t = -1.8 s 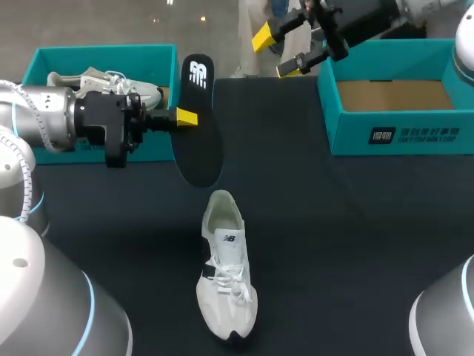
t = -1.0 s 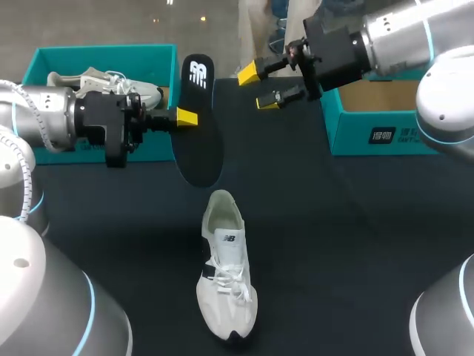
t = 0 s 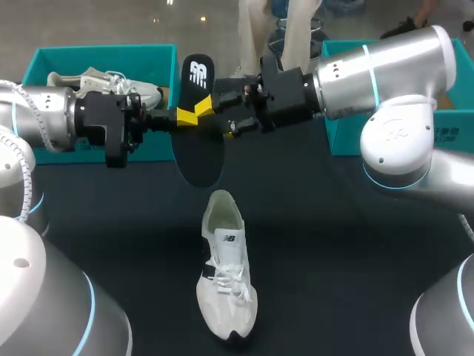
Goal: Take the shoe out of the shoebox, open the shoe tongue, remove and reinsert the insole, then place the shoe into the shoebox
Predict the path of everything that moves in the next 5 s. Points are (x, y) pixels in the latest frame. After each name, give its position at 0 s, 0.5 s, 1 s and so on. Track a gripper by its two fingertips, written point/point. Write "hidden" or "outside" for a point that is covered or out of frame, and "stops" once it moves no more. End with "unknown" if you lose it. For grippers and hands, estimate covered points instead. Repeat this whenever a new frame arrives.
black insole: (198, 122) (197, 122) (198, 120) (206, 115) (217, 113) (220, 113) (220, 113) (220, 113) (220, 113) (220, 113) (222, 127)
left gripper: (197, 119)/(196, 124) (197, 119)/(196, 124) (196, 118)/(192, 130) (185, 117)/(178, 147) (168, 118)/(156, 160) (159, 119)/(144, 161) (146, 148)/(123, 190) (129, 174)/(99, 215) (108, 176)/(80, 215) (100, 172)/(75, 207) (99, 172)/(75, 207)
right gripper: (196, 112)/(216, 133) (200, 118)/(208, 127) (204, 119)/(206, 123) (211, 115)/(213, 119) (219, 112)/(222, 116) (222, 112)/(224, 116) (222, 112)/(224, 116) (222, 112)/(224, 116) (222, 112)/(224, 116) (222, 112)/(224, 116) (225, 126)/(227, 130)

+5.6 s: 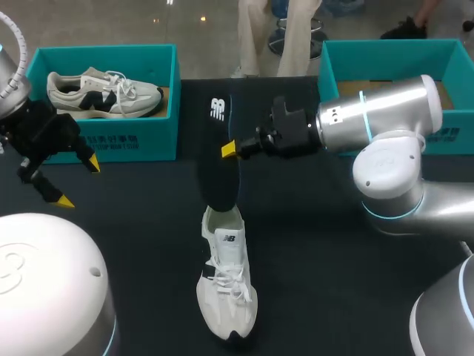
black insole: (218, 153) (217, 152) (214, 156) (208, 163) (204, 166) (206, 170) (209, 171) (215, 168) (220, 170) (221, 174) (220, 181)
right gripper: (222, 152)/(224, 155) (221, 151)/(222, 154) (218, 156)/(220, 159) (212, 164)/(214, 167) (208, 168)/(210, 171) (210, 172)/(211, 175) (213, 172)/(215, 175) (219, 170)/(221, 173) (224, 172)/(225, 175) (225, 177)/(226, 180) (224, 184)/(226, 187)

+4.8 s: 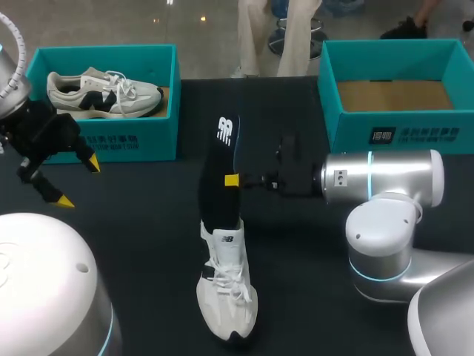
black insole: (221, 177) (220, 188) (221, 201) (222, 212) (223, 212) (223, 216) (224, 225) (224, 231) (224, 231) (223, 241) (223, 250)
right gripper: (225, 180)/(226, 183) (224, 191)/(225, 194) (226, 206)/(227, 209) (227, 215)/(228, 218) (225, 206)/(227, 211) (228, 205)/(229, 208) (229, 216)/(230, 219) (228, 221)/(230, 225) (229, 206)/(230, 209) (227, 217)/(228, 220) (226, 222)/(227, 225)

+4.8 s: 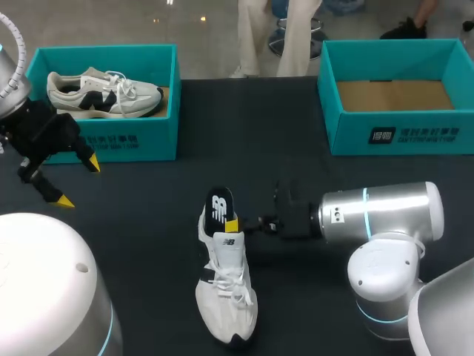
black insole: (223, 250) (222, 249) (222, 253) (223, 262) (223, 261) (224, 269) stops
right gripper: (225, 227)/(227, 230) (226, 215)/(228, 218) (225, 214)/(227, 217) (224, 225)/(226, 228) (224, 208)/(226, 213) (224, 221)/(226, 224) (221, 228)/(224, 231) (217, 212)/(229, 218) (212, 195)/(234, 205) (206, 188)/(237, 203) (204, 190)/(238, 205)

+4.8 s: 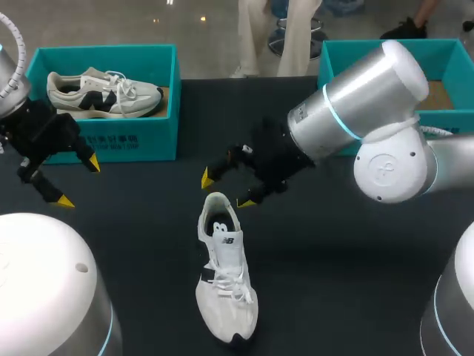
right gripper: (202, 187)/(238, 205) (206, 194)/(238, 203) (215, 199)/(230, 202) (219, 203)/(225, 203) (218, 213)/(221, 213) (218, 231)/(221, 231) (218, 240)/(222, 240) (218, 241)/(222, 241) (219, 240)/(222, 240) (220, 239)/(224, 239) (221, 243)/(225, 243)

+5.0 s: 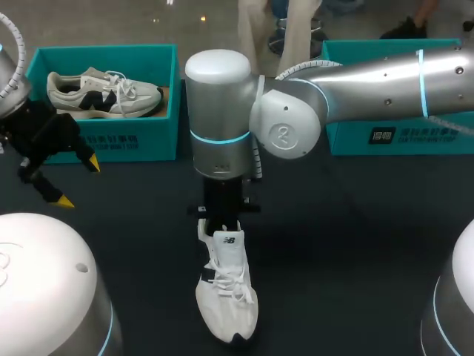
right gripper: (221, 243)/(225, 243) (210, 243)/(232, 243) (200, 247)/(243, 245) (196, 247)/(244, 244) (197, 239)/(244, 237) (201, 227)/(249, 224) (208, 226)/(250, 224) (218, 242)/(238, 240) (224, 250)/(228, 250) (215, 232)/(221, 229) (201, 227)/(223, 207)

